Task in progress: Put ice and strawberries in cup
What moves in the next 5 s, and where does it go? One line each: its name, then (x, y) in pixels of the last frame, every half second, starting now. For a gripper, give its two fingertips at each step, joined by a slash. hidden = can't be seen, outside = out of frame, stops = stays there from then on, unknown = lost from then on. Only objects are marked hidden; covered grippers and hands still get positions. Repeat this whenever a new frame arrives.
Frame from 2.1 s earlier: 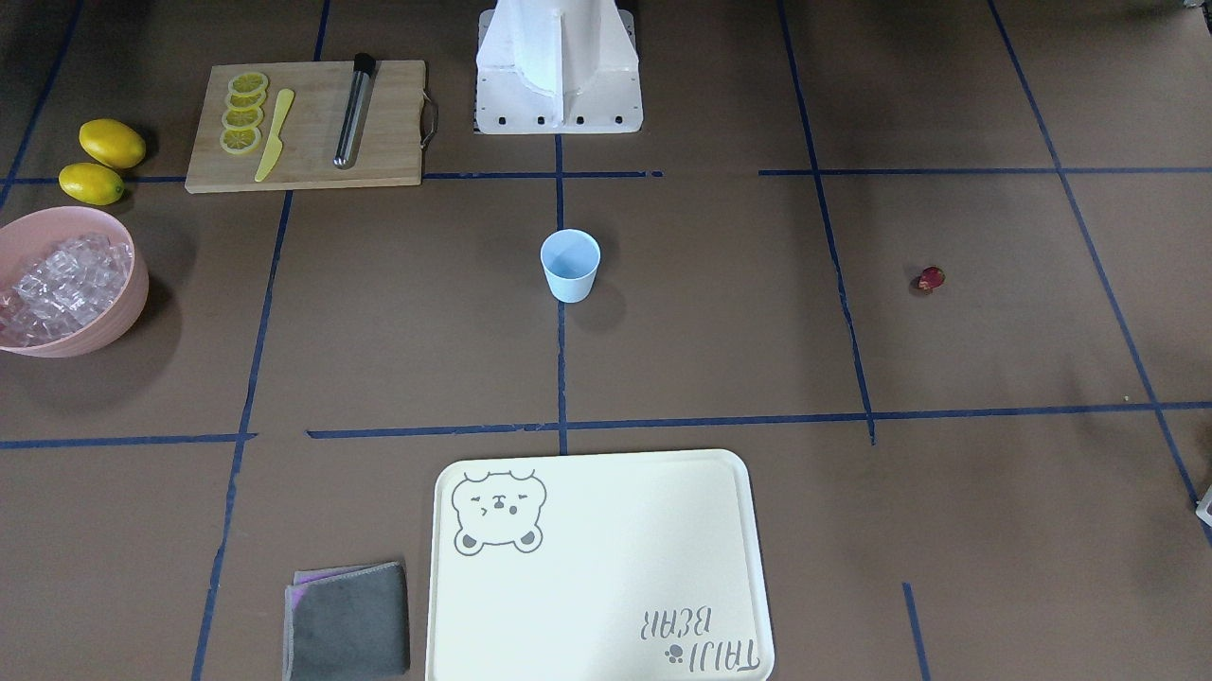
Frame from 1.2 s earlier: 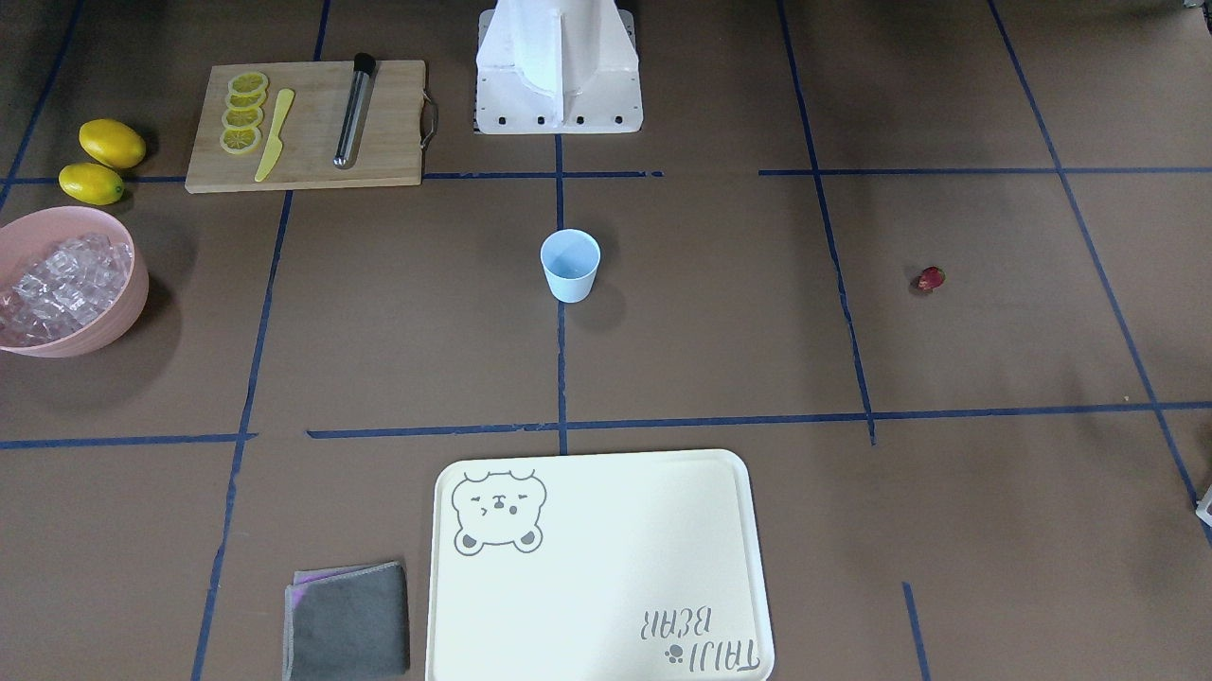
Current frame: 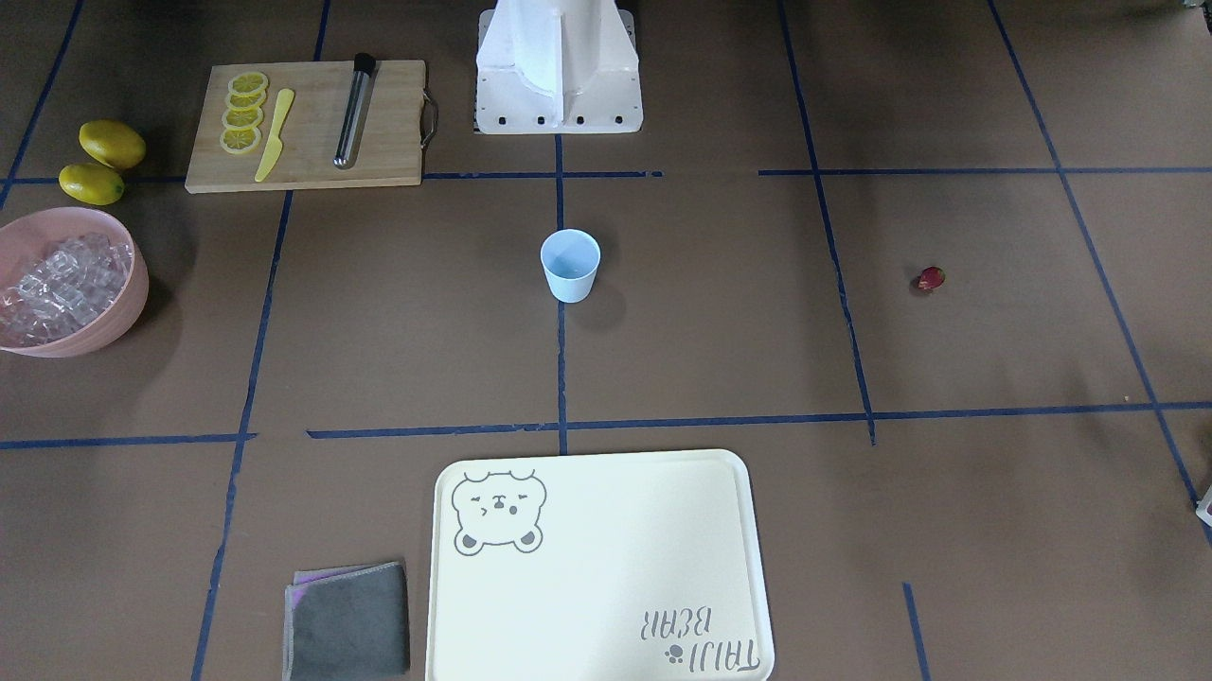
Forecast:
clear ice cube: (68, 297) (68, 297) (68, 297) (68, 297) (68, 297) (68, 297) (63, 299) (52, 302) (182, 281) (351, 254) (519, 227)
robot's right gripper: outside (60, 258)/outside (87, 268)/(14, 309) (96, 280)/(30, 318) (96, 280)/(38, 314) (97, 280)/(46, 310) (76, 291)/(59, 300) (51, 298)/(31, 304) (170, 302)/(151, 307) (383, 262)/(364, 264) (527, 230)/(509, 231)

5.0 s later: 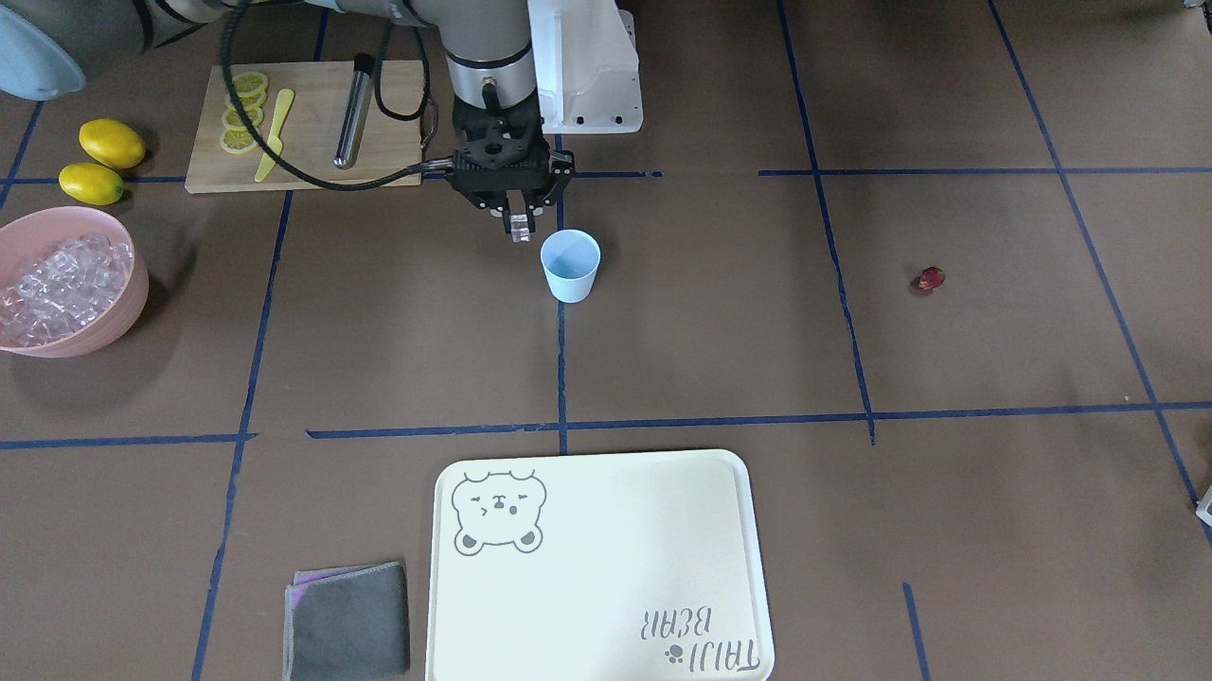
clear ice cube: (519, 227) (545, 249) (570, 270) hidden hidden hidden hidden hidden hidden hidden hidden
robot's right gripper: (526, 230)/(509, 231) (572, 233)/(555, 233) (596, 235)/(556, 237) (542, 246)/(469, 256) (328, 273)/(245, 294) (152, 272)/(69, 297) (80, 268)/outside (58, 275)/outside (49, 281)/outside (53, 278)/outside (71, 276)/(18, 279)

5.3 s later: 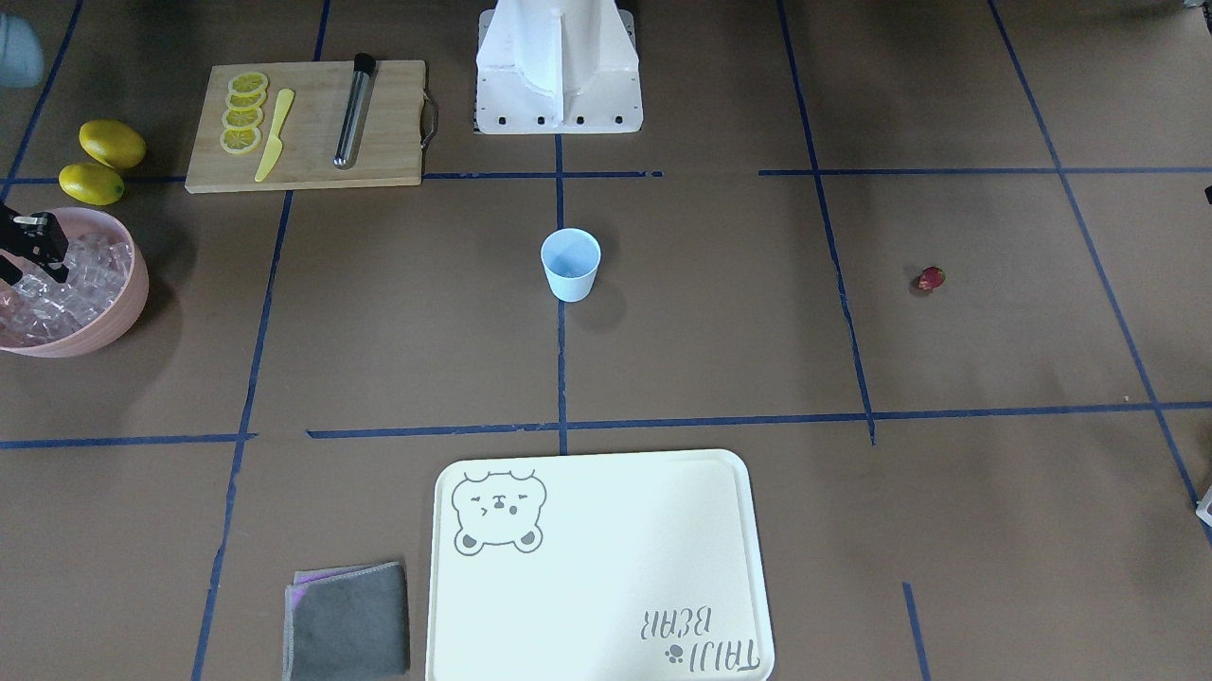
clear ice cube: (32, 288) (32, 288) (32, 287) (64, 283) (212, 272) (361, 260) (450, 256) (517, 255) (568, 255) (568, 264) (568, 270)
robot's right gripper: (70, 276)/(20, 279) (55, 279)/(36, 281) (37, 280)/(16, 282) (77, 282)/(56, 285) (226, 281)/(206, 286) (408, 249)/(387, 253) (535, 227)/(516, 229) (569, 226)/(551, 227) (584, 219)/(543, 223) (569, 234)/(498, 242) (415, 253)/(336, 271)

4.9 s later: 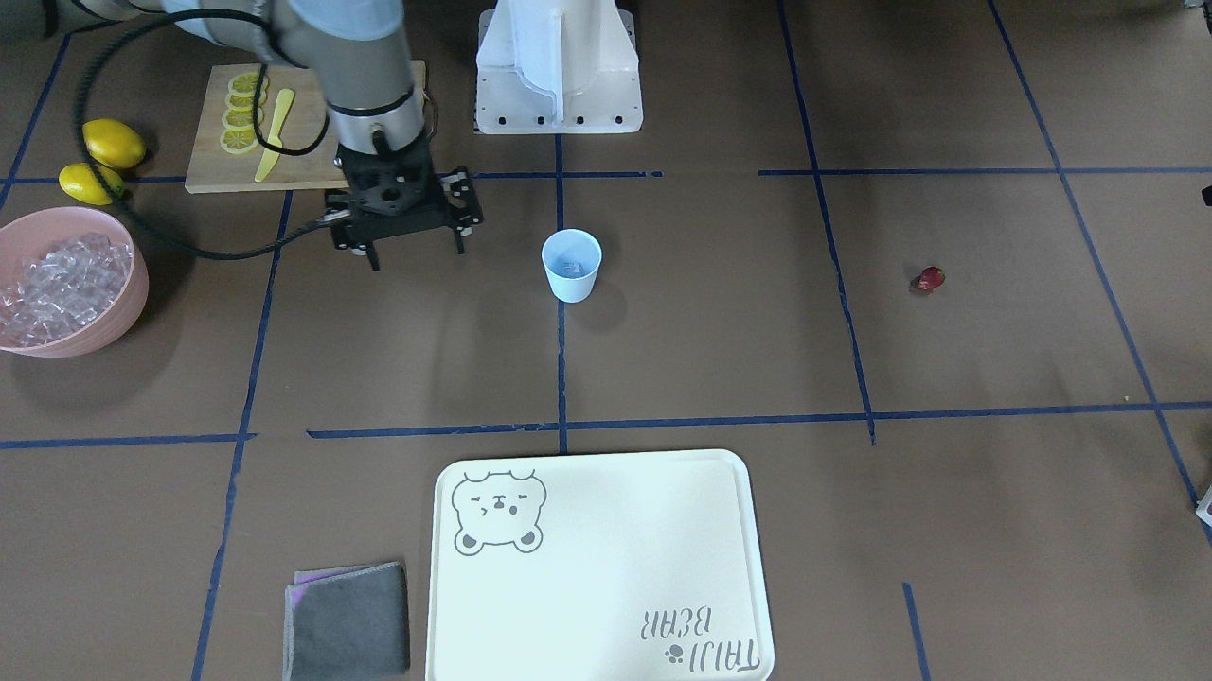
clear ice cube: (59, 267) (59, 267) (59, 267) (59, 267) (59, 267) (59, 267) (59, 267) (59, 267) (105, 274) (197, 287) (289, 301)
robot's right gripper: (469, 252)/(393, 267) (266, 258)/(181, 283) (117, 246)/(31, 274) (73, 261)/outside (81, 273)/(13, 290) (96, 256)/(38, 271) (89, 254)/(38, 267) (78, 258)/(50, 265) (71, 255)/(47, 262) (115, 290)/(89, 297) (306, 300)/(280, 306)

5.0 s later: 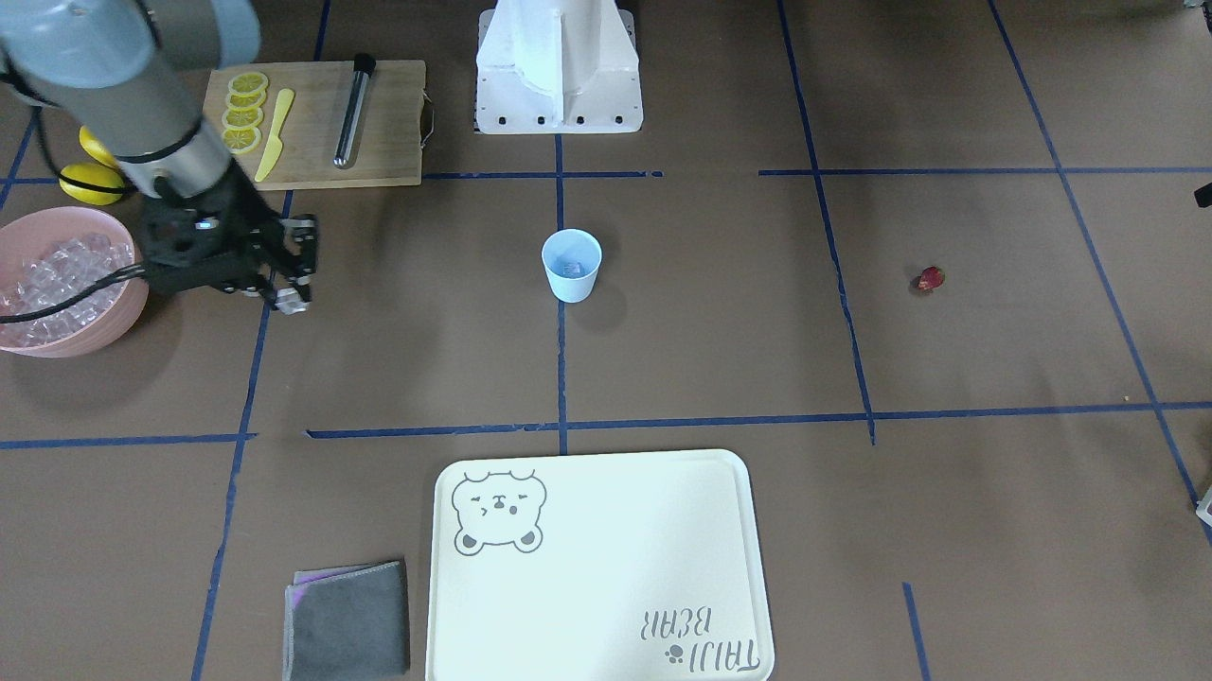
clear ice cube: (288, 301) (401, 277) (515, 254) (573, 251) (574, 267) stops
robot's left gripper: outside/(1191, 201) outside/(1191, 203) outside/(1190, 204) outside/(1187, 204) outside/(1187, 204) outside/(1189, 208) outside/(1197, 223) outside/(1202, 234) outside/(1162, 246) (1115, 264)/(1043, 258) (991, 262)/(928, 260)
robot's right gripper: (305, 300)/(279, 306) (512, 260)/(487, 264) (582, 248)/(559, 250) (590, 244)/(559, 247) (592, 247)/(520, 256) (384, 347)/(297, 368) (32, 358)/outside outside outside outside outside

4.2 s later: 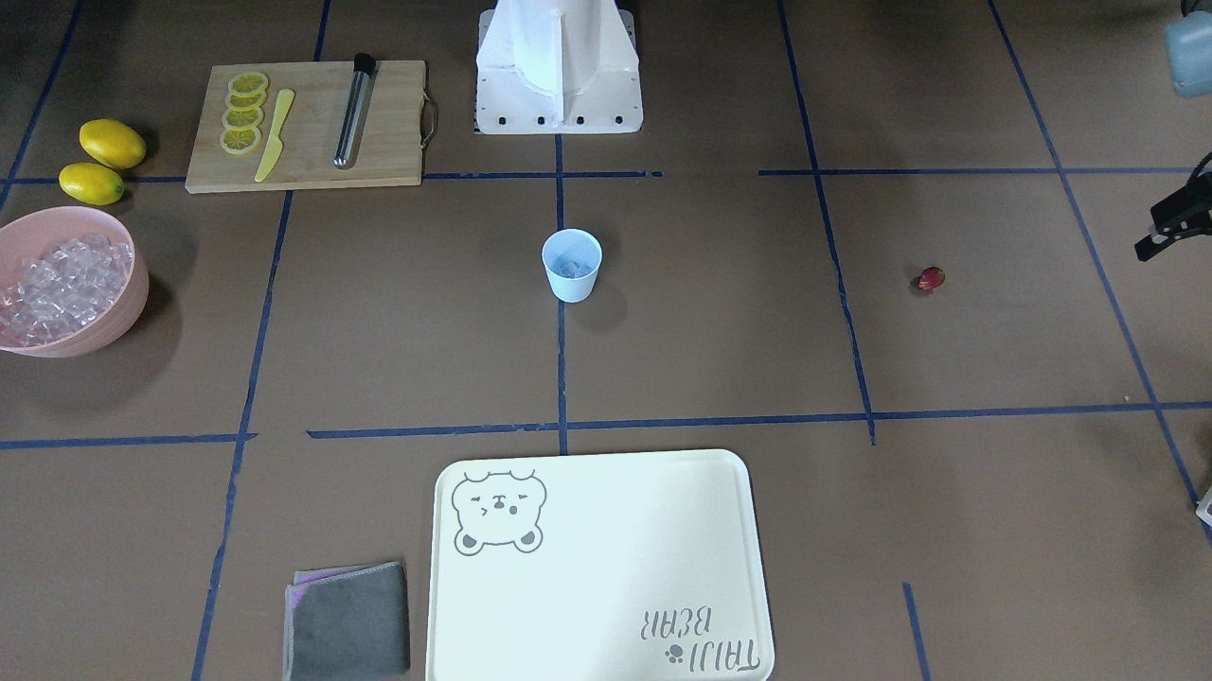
red strawberry: (928, 280) (928, 280) (928, 280) (928, 280) (928, 280) (915, 266) (899, 250) (880, 234) (808, 227) (695, 216) (622, 221)
robot's left gripper: (1204, 271)/(1130, 255) (1067, 264)/(999, 260) (973, 263)/(911, 262) (965, 278)/(907, 276) (960, 278)/(905, 276) (935, 279)/(916, 278) (916, 259)/(896, 258) (885, 238)/(863, 236) (814, 230)/(790, 229) (706, 212)/(682, 212) (604, 226)/(580, 228)

